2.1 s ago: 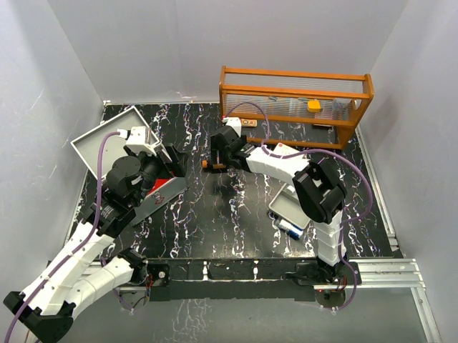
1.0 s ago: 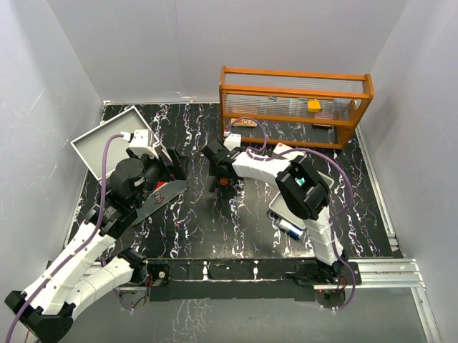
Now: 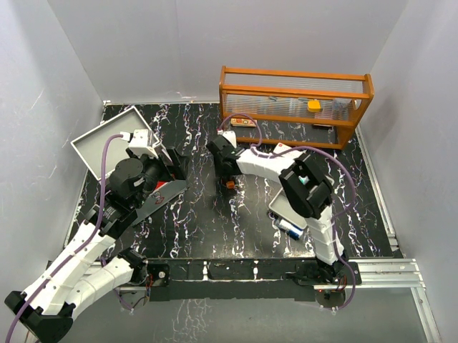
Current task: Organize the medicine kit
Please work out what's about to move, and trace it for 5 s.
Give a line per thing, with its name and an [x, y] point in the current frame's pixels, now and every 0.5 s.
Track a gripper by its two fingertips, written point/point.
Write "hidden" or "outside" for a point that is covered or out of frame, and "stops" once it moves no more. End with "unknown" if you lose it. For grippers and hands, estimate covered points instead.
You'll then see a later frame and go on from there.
brown bottle with orange cap: [228, 178] [281, 181] [313, 185] [313, 192] [313, 195] [312, 197] [311, 197] [307, 194] [301, 191] stops
white bottle with green label: [297, 182] [297, 182] [297, 182] [297, 182] [297, 182] [297, 182] [298, 181] [294, 178] [290, 175] stops
grey divided tray: [301, 196] [301, 196] [301, 196] [301, 196] [301, 196] [301, 196] [300, 196] [294, 193] [287, 188] stops
robot's left gripper: [163, 154]/[189, 155] [165, 155]/[191, 156] [170, 155]/[195, 157] [170, 155]/[195, 157] [170, 155]/[196, 157] [171, 156]/[197, 158] [180, 159]/[204, 163] [189, 161]/[211, 167] [192, 163]/[214, 169] stops
robot's right gripper: [222, 173]/[233, 172] [260, 164]/[271, 166] [318, 175]/[327, 183] [313, 182]/[322, 189] [313, 186]/[322, 193] [312, 180]/[326, 190] [307, 192]/[323, 204] [285, 195]/[299, 205] [275, 201]/[293, 210] [281, 215]/[299, 225] [276, 224]/[292, 234]

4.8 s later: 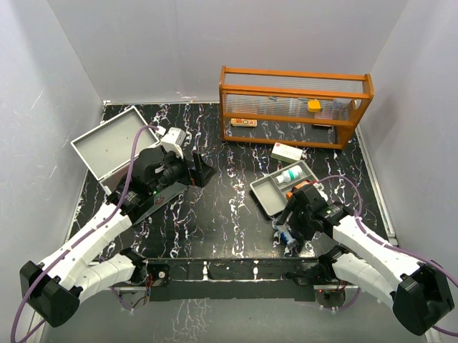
blue and white bandage roll: [286, 234] [284, 238] [284, 238] hidden [268, 196] stops
silver case with hinged lid: [130, 165] [130, 165] [130, 165] [130, 165] [130, 165] [130, 165] [130, 165] [130, 165] [142, 173] [160, 178] [165, 178]
red first aid pouch: hidden hidden hidden hidden hidden hidden hidden [147, 191] [160, 196] [179, 199] [186, 198]
robot's left gripper: [195, 163]/[217, 169] [196, 162]/[217, 168] [195, 161]/[216, 167] [191, 160]/[213, 165] [183, 164]/[207, 167] [179, 166]/[204, 167] [167, 178]/[192, 177] [170, 181]/[193, 180] [193, 182]/[213, 185] [218, 184]/[237, 185] [222, 180]/[242, 179]
robot's right gripper: [278, 223]/[294, 233] [276, 233]/[290, 238] [281, 232]/[288, 234] [272, 200]/[280, 201] [266, 193]/[272, 191] [263, 192]/[276, 189] [260, 179]/[276, 178] [262, 184]/[277, 183] [269, 184]/[284, 186] [289, 182]/[303, 189] [299, 184]/[312, 192]

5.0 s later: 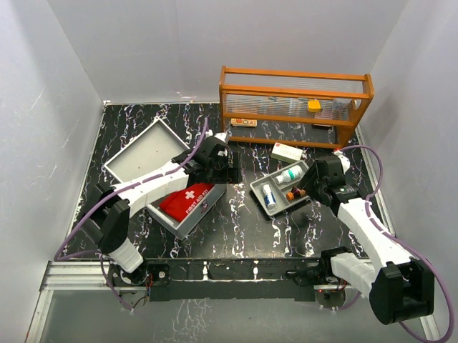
brown bottle with orange cap: [300, 190] [300, 190] [300, 190] [301, 190] [301, 190] [301, 190] [300, 189] [299, 188] [299, 184] [301, 179] [302, 174]
blue and white bandage roll: [269, 197] [269, 197] [269, 197] [269, 197] [269, 197] [269, 197] [268, 198] [268, 200] [268, 196] [268, 192] [268, 187]
grey divided tray: [286, 188] [286, 188] [286, 188] [286, 188] [286, 188] [286, 188] [285, 189] [284, 190] [283, 186] [285, 182] [285, 177]
robot's left gripper: [221, 179]/[241, 179] [222, 166]/[241, 173] [282, 179]/[289, 186] [287, 180]/[292, 185] [285, 186]/[290, 192] [283, 188]/[286, 191] [285, 189]/[285, 190] [284, 191]/[285, 191] [283, 192]/[284, 193] [286, 187]/[287, 187] [284, 176]/[284, 177]
robot's right gripper: [300, 184]/[312, 192] [309, 181]/[321, 190] [321, 191]/[329, 200] [319, 197]/[326, 206] [318, 197]/[325, 206] [318, 197]/[325, 206] [318, 196]/[325, 205] [325, 177]/[333, 187] [327, 177]/[335, 187] [330, 175]/[338, 184] [336, 157]/[345, 167]

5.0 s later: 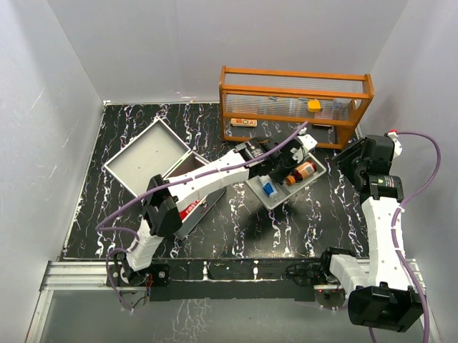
brown bottle with orange cap: [301, 173] [267, 171] [233, 170] [204, 168] [201, 175] [203, 179] [203, 181] [204, 184] stops
blue and white bandage roll: [268, 186] [234, 190] [200, 193] [171, 194] [170, 199] [170, 202] [170, 203] stops
grey divided tray: [284, 177] [249, 177] [213, 178] [183, 177] [181, 184] [182, 188] [182, 190] stops
robot's left gripper: [283, 175]/[284, 176] [253, 160]/[254, 161] [202, 166]/[203, 166] [183, 175]/[184, 175] [179, 182]/[179, 182] [181, 184]/[182, 185] [181, 186]/[181, 187] [183, 189]/[183, 190] stops
robot's right gripper: [336, 157]/[344, 167] [333, 158]/[341, 168] [328, 164]/[336, 173] [325, 167]/[333, 176] [324, 167]/[332, 177] [323, 168]/[330, 178] [322, 168]/[330, 178] [322, 168]/[330, 177] [321, 170]/[329, 179] stops

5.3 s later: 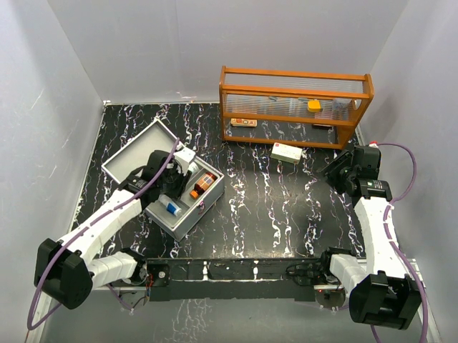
brown bottle with orange cap: [203, 185] [203, 185] [203, 185] [203, 185] [209, 181] [216, 176] [224, 170] [232, 164] stops
blue and white bandage roll: [170, 207] [170, 205] [170, 205] [170, 205] [179, 205] [191, 202] [203, 198] [216, 194] stops
white bottle with green label: [188, 171] [188, 171] [188, 171] [188, 171] [192, 170] [198, 168] [204, 164] [211, 161] stops
grey divided tray: [182, 192] [182, 192] [182, 192] [182, 192] [189, 190] [198, 186] [208, 181] [218, 176] stops
silver case with hinged lid: [164, 179] [164, 179] [164, 179] [164, 179] [169, 179] [176, 178] [185, 177] [193, 177] [193, 177] [194, 175] [199, 172]
robot's left gripper: [177, 185]/[183, 189] [162, 167]/[185, 176] [158, 172]/[182, 174] [156, 178]/[180, 180] [163, 180]/[179, 181] [180, 179]/[193, 179] [188, 171]/[203, 171] [155, 142]/[180, 140] [134, 156]/[155, 144] [153, 164]/[168, 151] [159, 154]/[169, 145]
robot's right gripper: [319, 170]/[327, 179] [312, 173]/[319, 181] [263, 187]/[272, 190] [231, 211]/[241, 212] [215, 197]/[224, 198] [234, 183]/[244, 185] [249, 173]/[259, 176] [257, 173]/[268, 177] [258, 175]/[269, 179] [255, 178]/[266, 182] [238, 179]/[248, 182]

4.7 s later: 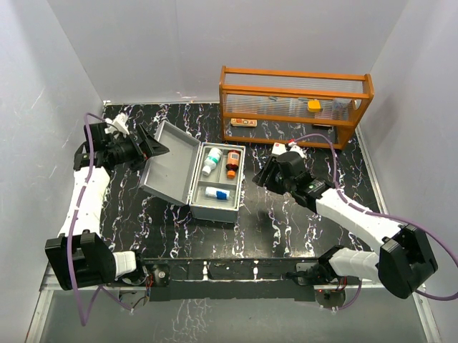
silver case with hinged lid: [194, 174] [201, 171] [212, 175] [218, 179] [218, 179] [218, 179] [218, 179] [218, 179] [219, 178] stops
robot's left gripper: [154, 161]/[168, 149] [165, 152]/[174, 144] [193, 156]/[204, 152] [208, 157]/[220, 153] [188, 170]/[200, 167] [192, 172]/[201, 170] [195, 170]/[200, 170] [195, 170]/[201, 170] stops
robot's right gripper: [254, 179]/[265, 183] [234, 178]/[244, 182] [250, 162]/[260, 168] [259, 169]/[271, 176] [253, 182]/[265, 181] [254, 188]/[266, 182] [248, 190]/[257, 182] [243, 185]/[253, 177] [246, 178]/[256, 172] [250, 176]/[260, 170] [253, 174]/[263, 169]

